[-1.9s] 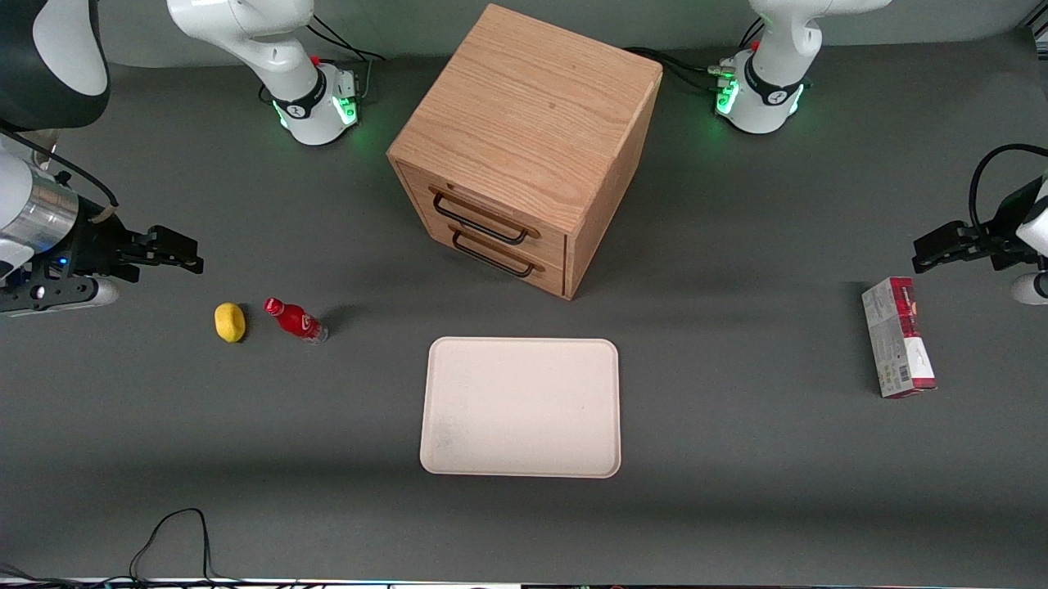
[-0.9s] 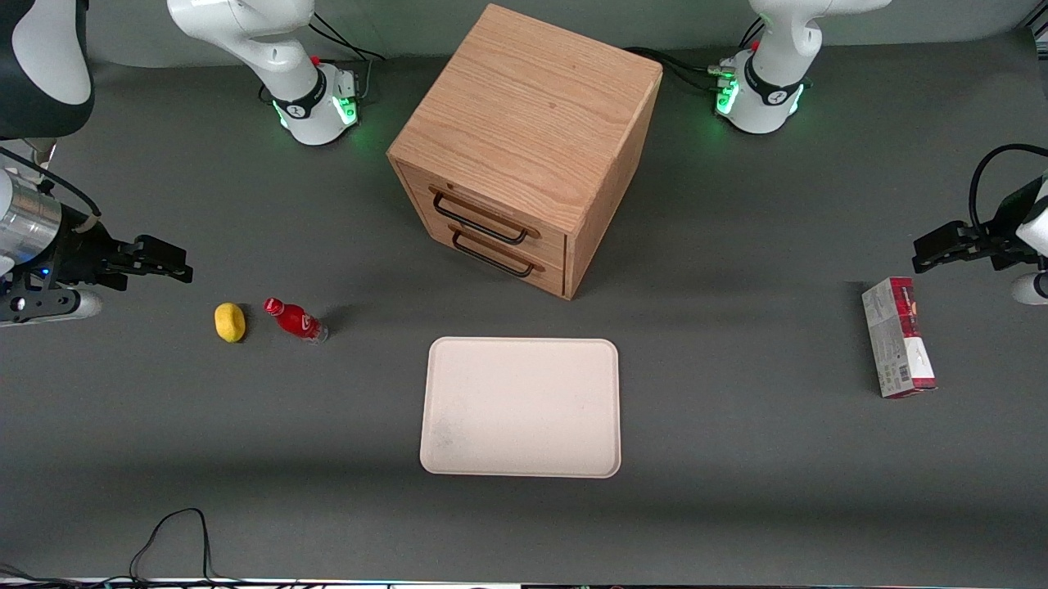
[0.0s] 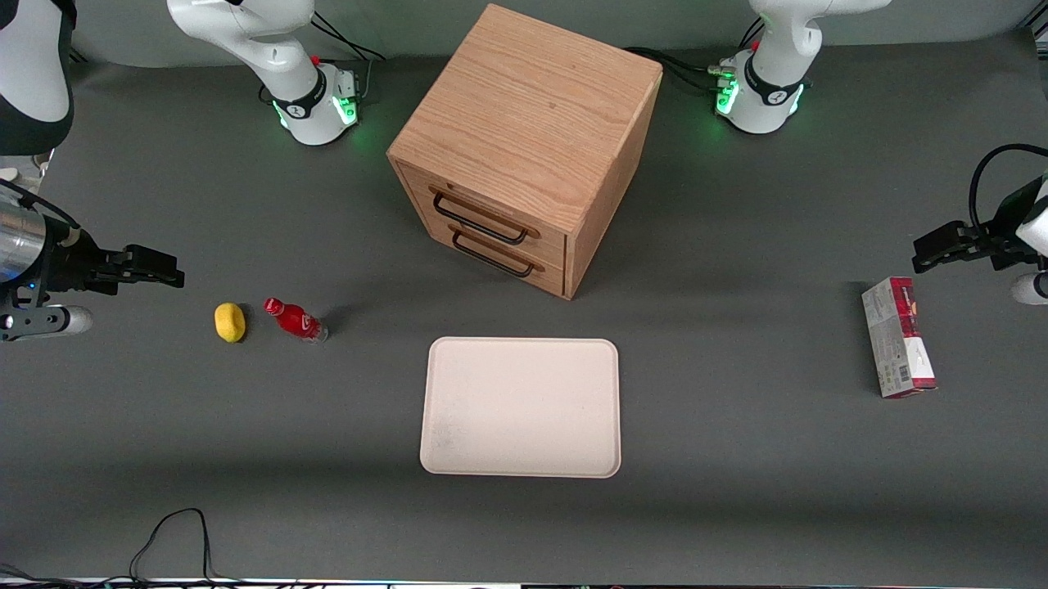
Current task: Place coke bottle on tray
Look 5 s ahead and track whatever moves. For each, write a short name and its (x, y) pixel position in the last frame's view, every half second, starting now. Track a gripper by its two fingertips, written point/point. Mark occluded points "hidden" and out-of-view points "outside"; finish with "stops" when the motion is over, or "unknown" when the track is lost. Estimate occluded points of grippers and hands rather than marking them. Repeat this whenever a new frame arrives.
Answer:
red coke bottle: (296, 321) (296, 321) (296, 321) (296, 321) (296, 321) (296, 321) (296, 321) (296, 321) (291, 319) (260, 300) (238, 290)
gripper: (121, 288)/(181, 281) (161, 316)/(220, 312) (192, 337)/(250, 335) (201, 327)/(258, 324) (229, 325)/(280, 319) (252, 314)/(299, 307) (253, 313)/(299, 304) (258, 312)/(294, 305) (269, 309)/(284, 307) (241, 301)/(258, 298) (189, 273)/(208, 270)

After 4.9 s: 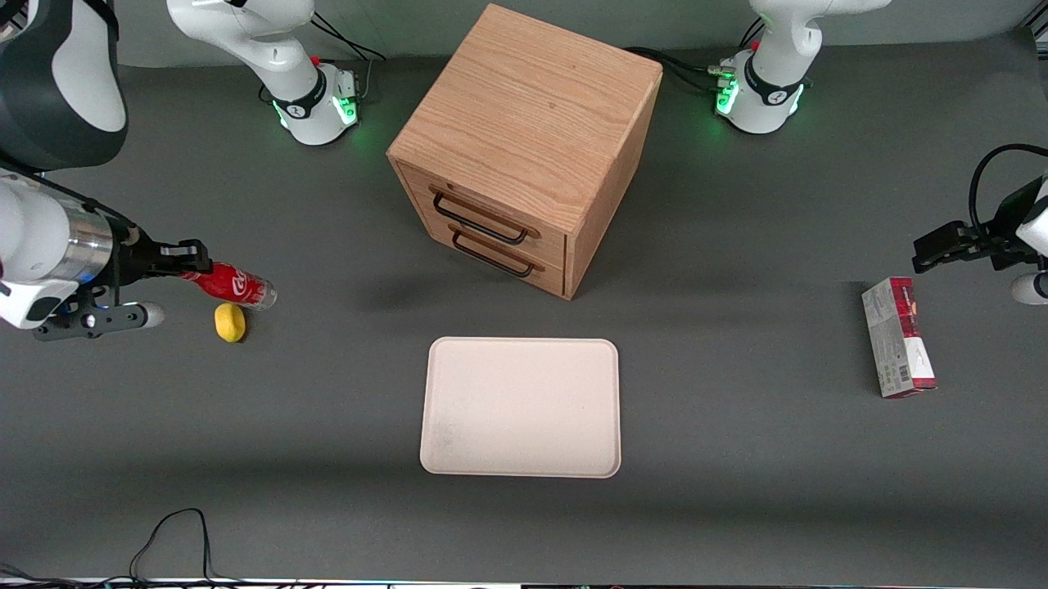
red coke bottle: (233, 285) (275, 327) (341, 377) (421, 433) (431, 439) stops
gripper: (191, 271)/(210, 268) (207, 301)/(227, 299) (363, 391)/(379, 394) (402, 415)/(418, 420) (413, 418)/(428, 423) (408, 418)/(434, 426) (396, 415)/(442, 429) (396, 414)/(442, 429) (381, 400)/(429, 414) (290, 360)/(344, 361) (178, 291)/(237, 281)

